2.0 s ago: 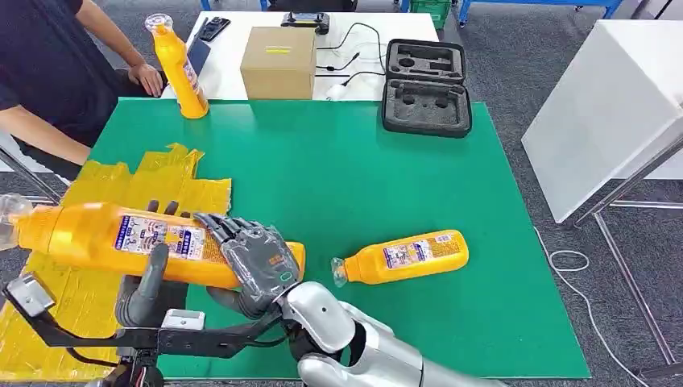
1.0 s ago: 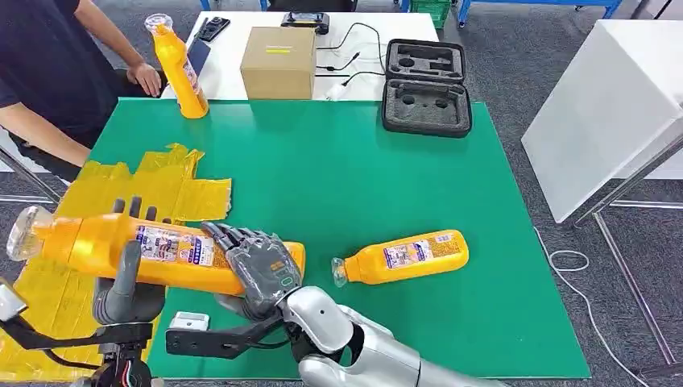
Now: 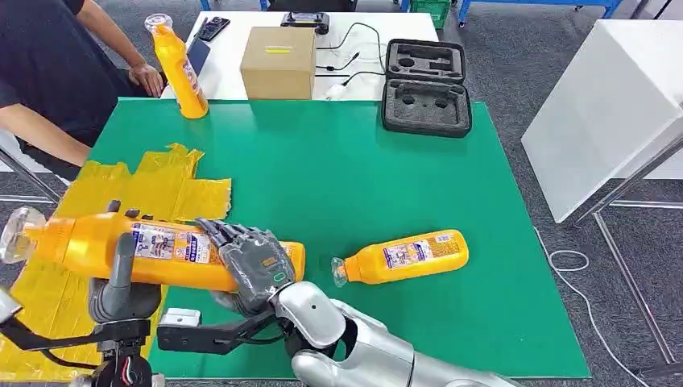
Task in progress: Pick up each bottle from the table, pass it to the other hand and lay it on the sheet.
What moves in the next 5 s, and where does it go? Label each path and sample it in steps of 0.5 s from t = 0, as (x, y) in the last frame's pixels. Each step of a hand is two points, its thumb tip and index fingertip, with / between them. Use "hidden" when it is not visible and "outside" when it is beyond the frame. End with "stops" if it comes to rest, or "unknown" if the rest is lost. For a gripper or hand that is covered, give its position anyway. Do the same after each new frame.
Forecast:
orange juice bottle: (130, 252) (94, 263) (48, 274) (17, 281) (38, 270) (95, 246) (145, 234) (164, 222) (176, 210) (186, 198) (181, 205)
left robot hand: (127, 234)/(114, 202) (81, 252)/(54, 211) (27, 263)/(4, 233) outside outside (141, 267)/(145, 207) (177, 259)/(186, 205) (195, 250)/(199, 195) (206, 241)/(202, 184) (216, 232)/(203, 174) (150, 199)/(131, 151)
right robot hand: (211, 292)/(196, 221) (290, 340)/(288, 277) (339, 319)/(340, 262) (384, 343)/(370, 250) (443, 344)/(406, 228) (513, 328)/(447, 197) (520, 318)/(447, 190) (512, 321)/(437, 193) (504, 327)/(427, 197) (492, 332)/(418, 200) (409, 314)/(399, 204)
human hand on the left: outside outside outside outside outside outside outside outside outside (65, 180)/(60, 192) (105, 170)/(109, 185)

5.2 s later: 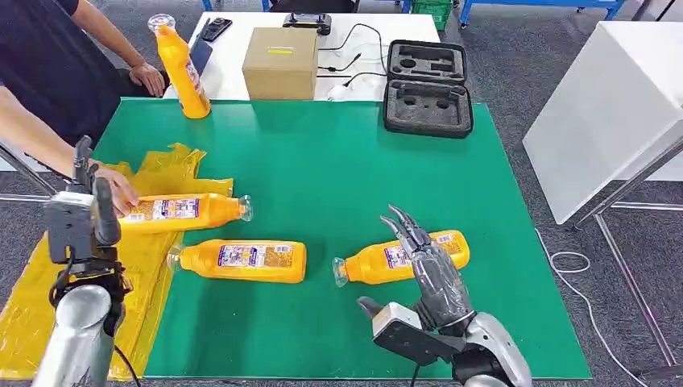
orange juice bottle: (178, 212) (162, 168) (153, 128) (155, 102) (162, 95) (168, 94) stops
orange juice bottle: (403, 258) (403, 258) (403, 258) (403, 258) (403, 258) (403, 258) (403, 258) (403, 258) (403, 259) (412, 277) (413, 275)
right robot hand: (361, 300)/(390, 206) (415, 303)/(422, 222) (480, 305)/(468, 229) (539, 295)/(520, 217) (530, 280)/(512, 210) (473, 274)/(452, 218) (436, 258)/(413, 211) (434, 254)/(410, 213) (454, 272)/(428, 229) (499, 293)/(463, 243) (507, 287)/(471, 233)
human hand on the left: (130, 189)/(138, 203) (123, 145)/(129, 169) (116, 111)/(132, 142) (128, 104)/(158, 133) (155, 111)/(180, 136) (157, 109)/(177, 134) (101, 63)/(113, 81) (28, 1)/(45, 7) (46, 5)/(70, 13) outside outside

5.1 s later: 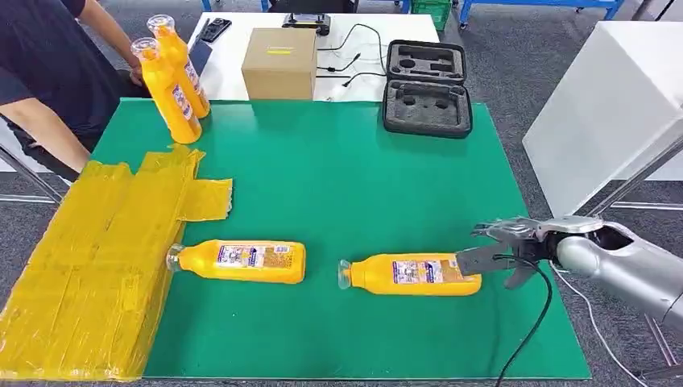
orange juice bottle: (169, 93) (169, 93) (169, 93) (169, 93) (169, 93) (169, 93) (169, 93) (159, 99) (150, 104) (143, 108) (151, 100)
orange juice bottle: (413, 275) (412, 272) (412, 272) (412, 272) (412, 272) (412, 272) (412, 272) (399, 277) (387, 282) (378, 286) (387, 282)
right robot hand: (508, 285)/(473, 231) (482, 281)/(461, 231) (482, 281)/(448, 223) (496, 278)/(447, 223) (495, 285)/(445, 231) (491, 294)/(442, 241) (487, 303)/(440, 251) (462, 308)/(429, 255) (438, 312)/(419, 260) (429, 309)/(421, 256) (482, 274)/(469, 218)
human hand on the right: (133, 82)/(149, 94) (133, 82)/(149, 94) (133, 82)/(149, 94) (133, 82)/(149, 94) (133, 82)/(149, 94) (133, 82)/(149, 94) (133, 82)/(149, 94) (123, 88)/(140, 100) (114, 95)/(130, 106) (107, 98)/(123, 109) (116, 88)/(132, 100)

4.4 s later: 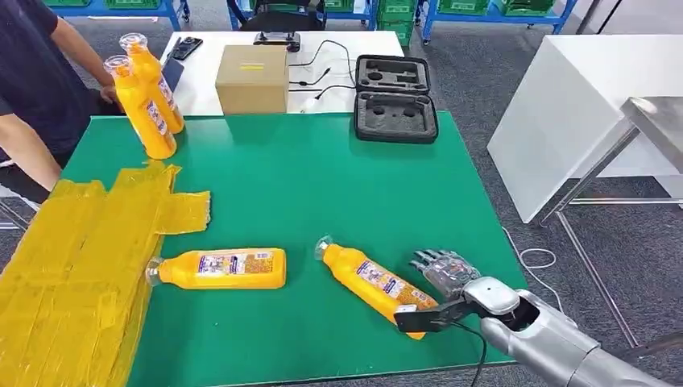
orange juice bottle: (142, 109) (150, 101) stops
right robot hand: (418, 316)/(411, 263) (472, 281)/(460, 226) (565, 267)/(552, 212) (654, 272)/(630, 207) (595, 295)/(528, 185) (440, 304)/(436, 209) (379, 304)/(406, 226) (390, 319)/(406, 251) (402, 327)/(410, 263) (406, 323)/(416, 259) (407, 319)/(423, 256)
human hand on the right: (106, 99)/(122, 111) (114, 90)/(130, 102) stops

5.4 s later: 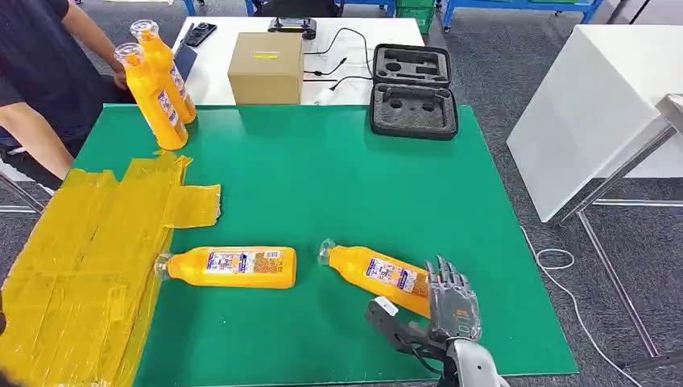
orange juice bottle: (388, 281) (388, 281) (388, 281) (388, 272) (388, 258) (388, 257) (346, 231) (303, 205) (256, 196) (207, 199) (192, 202)
left robot hand: outside (0, 280)/(0, 214) (0, 273)/(0, 205) (0, 254)/(0, 176) (0, 254)/(0, 176) (0, 257)/(0, 179) (10, 263)/(18, 190) (20, 270)/(36, 201) (49, 270)/(50, 202) (91, 266)/(61, 198) (88, 264)/(65, 200)
right robot hand: (411, 323)/(428, 262) (414, 324)/(432, 262) (411, 319)/(429, 254) (408, 305)/(423, 249) (401, 294)/(414, 249) (401, 293)/(414, 249) (371, 276)/(378, 219) (341, 258)/(343, 189) (302, 248)/(303, 177) (257, 244)/(259, 175) (248, 247)/(246, 177)

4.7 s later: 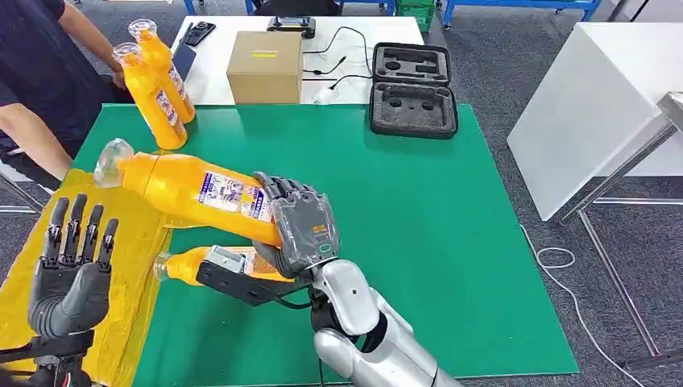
orange juice bottle: (201, 198) (186, 205) (171, 212) (146, 218) (131, 214) (133, 198) (125, 199) (108, 204) (81, 214) (53, 223) (75, 237)
left robot hand: (90, 266)/(63, 199) (88, 262)/(67, 201) (85, 258)/(70, 203) (103, 237)/(88, 175) (116, 218)/(101, 155) (126, 199)/(120, 146) (122, 200)/(114, 149) (106, 205)/(96, 156) (73, 217)/(57, 170) (41, 229)/(19, 184) (88, 252)/(75, 200)
right robot hand: (254, 243)/(255, 173) (244, 250)/(241, 179) (234, 257)/(226, 185) (215, 260)/(205, 189) (201, 257)/(192, 186) (202, 242)/(195, 168) (200, 243)/(194, 164) (226, 226)/(226, 147) (294, 183)/(308, 110) (363, 139)/(391, 73) (357, 202)/(381, 135)

